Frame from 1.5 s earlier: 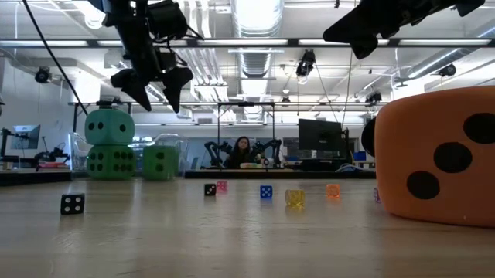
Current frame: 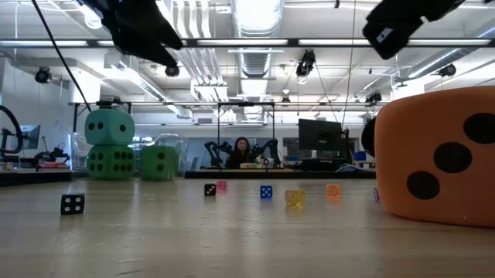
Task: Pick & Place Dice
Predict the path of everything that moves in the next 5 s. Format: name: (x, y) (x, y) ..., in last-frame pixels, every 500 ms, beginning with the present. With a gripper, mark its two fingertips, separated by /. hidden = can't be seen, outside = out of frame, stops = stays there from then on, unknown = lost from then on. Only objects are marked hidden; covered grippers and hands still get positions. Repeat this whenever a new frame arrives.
large orange foam die: (450, 156) (450, 156) (450, 156) (414, 157) (354, 158) (294, 160) (278, 160) (275, 160) (263, 160) (259, 161) (259, 163)
small yellow die: (295, 198) (295, 198) (295, 198) (277, 197) (248, 196) (219, 195) (213, 195) stops
robot's right gripper: (374, 16)/(372, 19) (451, 49)/(448, 52) outside outside (397, 149)/(395, 149) (325, 147)/(325, 147) (334, 90)/(332, 91) (307, 123)/(306, 124) (265, 159)/(265, 158) (253, 152)/(254, 151) (275, 119)/(276, 119)

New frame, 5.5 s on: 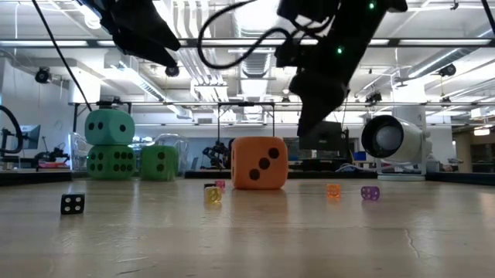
large orange foam die: (259, 163) (256, 163) (244, 163) (238, 163) (227, 163) (222, 163) stops
small pink die: (220, 185) (220, 185) (212, 185) (207, 185) (204, 185) stops
robot's left gripper: (177, 64)/(179, 47) (177, 64)/(179, 47) (177, 64)/(179, 47) (177, 64)/(180, 46) (177, 64)/(180, 46) (177, 64)/(180, 47) (185, 83)/(194, 69) (217, 110)/(215, 106) (222, 135)/(229, 133) (219, 142)/(226, 142) (219, 143)/(225, 142)
robot's right gripper: (301, 132)/(302, 131) (283, 144)/(284, 143) (272, 130)/(273, 130) (275, 157)/(275, 157) (253, 153)/(254, 153) (271, 133)/(272, 133) (304, 51)/(304, 52) (317, 58)/(317, 59) stops

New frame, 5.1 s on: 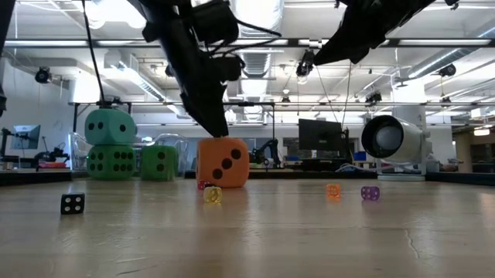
robot's left gripper: (219, 137)/(226, 135) (220, 142)/(228, 141) (220, 141)/(227, 140) (219, 141)/(225, 141) (219, 141)/(222, 143) (218, 147)/(220, 152) (219, 140)/(221, 143) (218, 143)/(221, 146) (217, 148)/(220, 148) (216, 151)/(217, 150) (218, 146)/(215, 144)

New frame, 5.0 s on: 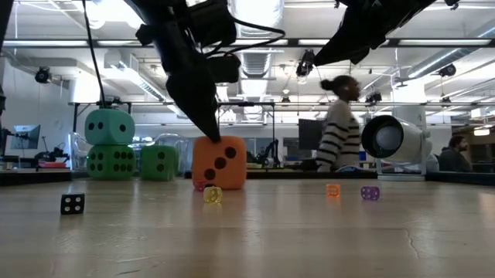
large orange foam die: (219, 163) (219, 163) (219, 163) (218, 163) (218, 163) (218, 163) (218, 163) (219, 163) (217, 155) (215, 124) (194, 90)
robot's left gripper: (218, 146)/(215, 144) (220, 138)/(218, 134) (222, 142)/(222, 139) (218, 145)/(220, 141) (215, 153)/(218, 150) (215, 154)/(217, 151) (215, 153)/(217, 152) (218, 149)/(220, 147) (219, 140)/(220, 136) (216, 112)/(218, 104) (195, 71)/(202, 63)

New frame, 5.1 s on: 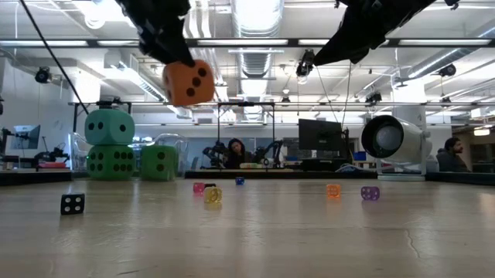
large orange foam die: (189, 83) (166, 106) (162, 110) (162, 112) (162, 127) (161, 126) (162, 126) (163, 126) (163, 124) (160, 125) (158, 125)
robot's left gripper: (184, 72)/(193, 67) (161, 93)/(177, 93) (156, 97)/(173, 99) (156, 99)/(174, 101) (156, 115)/(175, 119) stops

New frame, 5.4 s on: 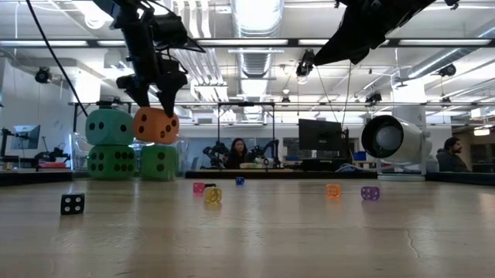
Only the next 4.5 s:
large orange foam die: (155, 125) (157, 126) (158, 122) (158, 121) (159, 121) (161, 120) stops
robot's left gripper: (150, 114)/(171, 117) (151, 117)/(172, 117) (149, 112)/(171, 110) (150, 111)/(172, 109) (150, 111)/(172, 109) (153, 110)/(172, 108) (155, 110)/(176, 107) stops

